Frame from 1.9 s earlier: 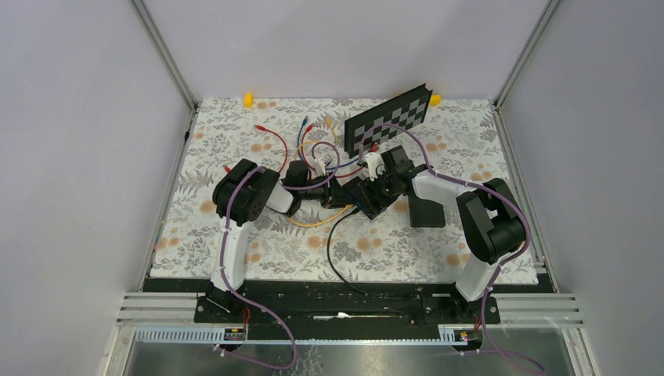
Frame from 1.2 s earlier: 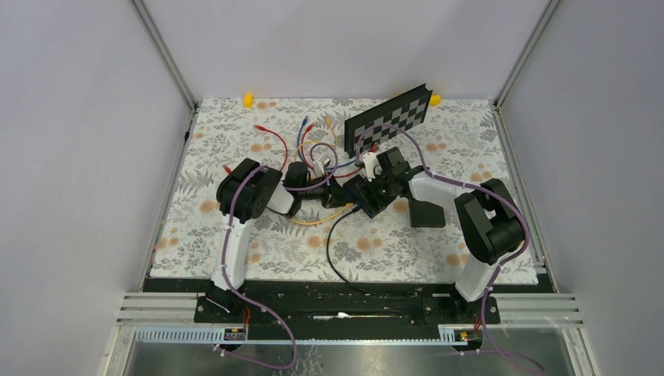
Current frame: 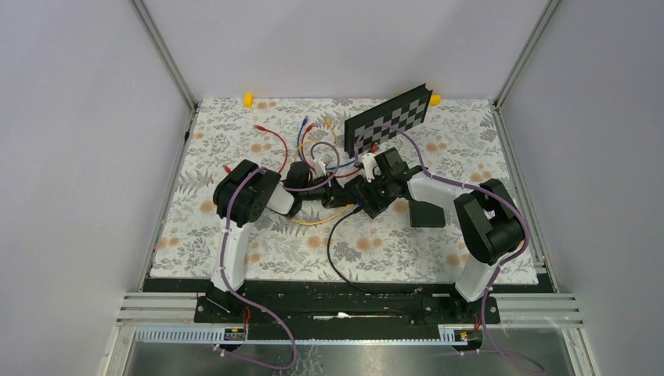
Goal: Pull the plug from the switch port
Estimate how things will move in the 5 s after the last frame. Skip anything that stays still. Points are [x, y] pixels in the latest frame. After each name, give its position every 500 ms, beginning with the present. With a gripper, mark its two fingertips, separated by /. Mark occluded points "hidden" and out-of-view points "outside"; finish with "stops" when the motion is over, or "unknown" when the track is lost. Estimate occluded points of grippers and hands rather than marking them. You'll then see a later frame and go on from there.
yellow ethernet cable: [310, 216] [311, 217] [310, 210] [307, 198] [283, 184] [255, 164] [253, 164] [255, 173] stops
robot's left gripper: [357, 202]/[357, 202] [357, 202]/[357, 201] [356, 204]/[357, 204] [353, 188]/[353, 188] [325, 168]/[326, 168] [289, 115]/[290, 116] [279, 132]/[280, 133] [280, 147]/[282, 147] [275, 132]/[278, 132] [268, 137]/[284, 136] [278, 161]/[294, 161]

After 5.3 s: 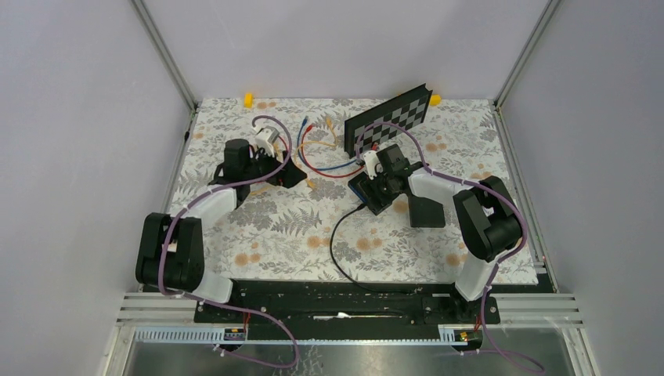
robot's left gripper: [289, 168]/[306, 174] [319, 185]/[333, 197] [340, 205]/[352, 212] [354, 203]/[363, 204] [362, 204]/[366, 202] stops

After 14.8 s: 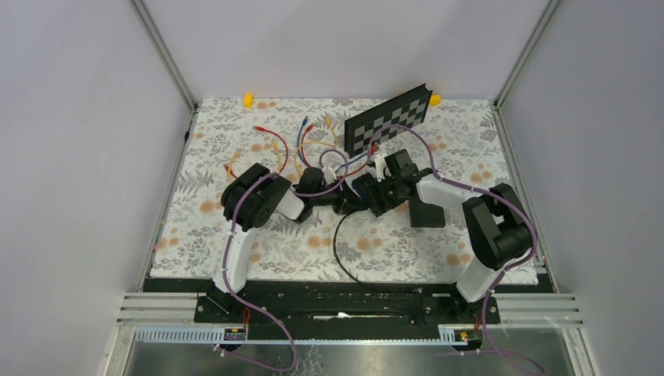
black ethernet cable: [345, 248] [339, 245] [326, 228] [293, 191] [273, 181] [269, 184] stops
robot's left gripper: [367, 205]/[368, 205] [357, 200]/[357, 199] [345, 175]/[345, 175] [288, 127]/[288, 127] [245, 128]/[246, 128] [231, 134]/[238, 131] [227, 148]/[246, 141] [231, 154]/[252, 151] [230, 162]/[254, 164] [225, 162]/[252, 167] [219, 159]/[248, 164]
robot's right gripper: [375, 210]/[390, 200] [379, 204]/[395, 195] [379, 206]/[395, 196] [376, 208]/[393, 196] [374, 210]/[391, 197] [374, 210]/[390, 197] [375, 213]/[392, 200] [372, 218]/[390, 204] [369, 231]/[383, 215] [379, 205]/[398, 187] [402, 182]/[429, 167]

